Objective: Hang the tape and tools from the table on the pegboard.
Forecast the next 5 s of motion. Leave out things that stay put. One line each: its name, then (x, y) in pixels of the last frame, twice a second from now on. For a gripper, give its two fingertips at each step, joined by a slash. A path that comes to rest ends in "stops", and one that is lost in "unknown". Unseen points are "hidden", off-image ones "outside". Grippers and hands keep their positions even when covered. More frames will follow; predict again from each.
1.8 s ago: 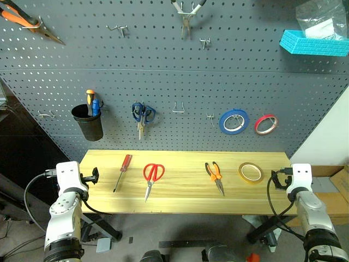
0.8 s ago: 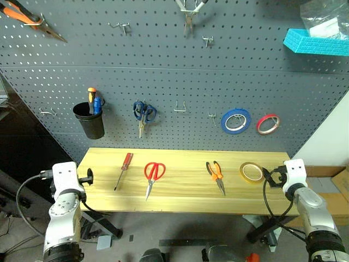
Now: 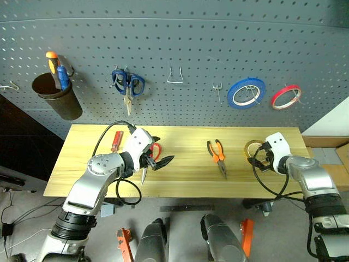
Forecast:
yellow tape roll: (256, 151) (258, 148) (258, 148) (262, 148) (249, 114) (230, 105) (218, 98) (217, 95) stops
orange and black pliers: (219, 157) (220, 155) (220, 155) (220, 155) (219, 155) (220, 154) (219, 154) (218, 154) (218, 154) (217, 154) (214, 150)
left gripper: (161, 139)/(174, 156) (162, 146)/(174, 164) (163, 146)/(176, 165) (168, 145)/(181, 166) (160, 130)/(174, 150) (161, 125)/(175, 145) (154, 131)/(165, 153) (149, 140)/(158, 162) (150, 143)/(157, 166) (151, 144)/(158, 167) (141, 143)/(152, 163)
right gripper: (248, 159)/(267, 151) (242, 159)/(261, 151) (249, 154)/(258, 152) (254, 156)/(260, 152) (235, 126)/(240, 124) (216, 117)/(222, 115) (204, 138)/(220, 133) (205, 156)/(226, 151) (206, 157)/(225, 155) (209, 154)/(221, 153) (210, 152)/(217, 151)

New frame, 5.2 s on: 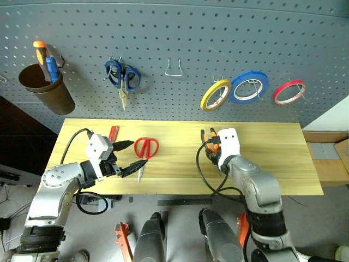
yellow tape roll: (216, 95) (218, 95) (217, 96) (220, 98) (220, 98) (220, 98) (221, 98) (222, 98) (221, 98) (221, 98) (226, 99)
orange and black pliers: (213, 148) (198, 106) (172, 62) (163, 33) (165, 36) (173, 51) (181, 60) (187, 66) (187, 66) (187, 66) (192, 67)
red scissors: (145, 156) (146, 155) (146, 156) (149, 156) (149, 156) (149, 156) (150, 155) (152, 154) (151, 154) (151, 154) (154, 153)
red screwdriver: (110, 145) (112, 145) (112, 145) (116, 145) (116, 145) (116, 145) (118, 144) (119, 143) (119, 143) (119, 143) (123, 142)
left gripper: (135, 142)/(148, 160) (121, 139)/(137, 153) (115, 129)/(134, 144) (114, 116)/(135, 130) (127, 108)/(147, 124) (129, 108)/(148, 123) (130, 108)/(150, 124) (131, 109)/(151, 125) (130, 115)/(150, 128) (121, 150)/(143, 157) (136, 160)/(152, 163)
right gripper: (209, 151)/(216, 150) (194, 111)/(203, 108) (168, 70)/(179, 65) (156, 41)/(170, 38) (157, 43)/(172, 38) (166, 58)/(185, 49) (171, 65)/(194, 55) (174, 69)/(202, 58) (178, 18)/(217, 13) (189, 141)/(203, 124) (181, 179)/(191, 155)

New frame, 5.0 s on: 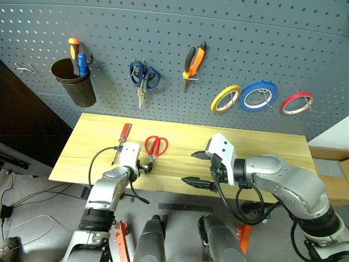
orange and black pliers: (192, 67) (191, 67) (191, 67) (192, 67) (192, 67) (191, 66) (190, 66) (189, 66) (190, 66) (188, 63) (185, 61)
red scissors: (154, 153) (154, 153) (151, 151) (145, 146) (134, 124) (130, 102) (134, 95) (137, 87) (138, 85) (135, 83) (131, 82)
left gripper: (136, 160)/(152, 163) (144, 157)/(155, 158) (147, 156)/(151, 157) (139, 152)/(143, 154) (126, 134)/(132, 136) (122, 114)/(127, 116) (125, 107)/(131, 110) (118, 115)/(139, 127) (100, 135)/(123, 138) (100, 137)/(118, 138) (107, 138)/(118, 139)
right gripper: (181, 179)/(191, 155) (182, 179)/(190, 154) (185, 175)/(194, 151) (192, 153)/(203, 130) (195, 146)/(207, 122) (195, 137)/(208, 113) (192, 131)/(206, 106) (187, 125)/(203, 101) (168, 139)/(185, 125) (163, 141)/(180, 130) (160, 139)/(177, 128)

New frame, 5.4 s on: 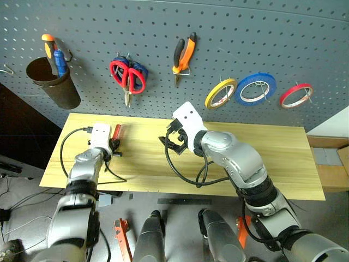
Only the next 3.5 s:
yellow tape roll: (221, 93) (226, 93) (226, 97) (226, 100) (218, 100) (212, 102) (206, 104) (204, 107)
orange and black pliers: (183, 60) (187, 59) (190, 63) (191, 67) (184, 70) (177, 73) (172, 76) (170, 82)
red scissors: (128, 81) (132, 80) (135, 83) (138, 86) (133, 89) (129, 92) (126, 96) (127, 100)
red screwdriver: (114, 145) (108, 139) (74, 85) (46, 37) (49, 34) (56, 55) (63, 78) (73, 93)
left gripper: (112, 139)/(117, 140) (105, 133)/(113, 135) (66, 80)/(82, 82) (32, 22)/(51, 24) (39, 23)/(55, 25) (68, 58)/(89, 60) (100, 97)/(128, 100) (119, 128)/(150, 132)
right gripper: (158, 137)/(174, 126) (169, 133)/(183, 111) (169, 128)/(182, 99) (159, 110)/(173, 80) (154, 107)/(168, 76) (167, 115)/(181, 87) (184, 124)/(200, 101) (200, 132)/(220, 116)

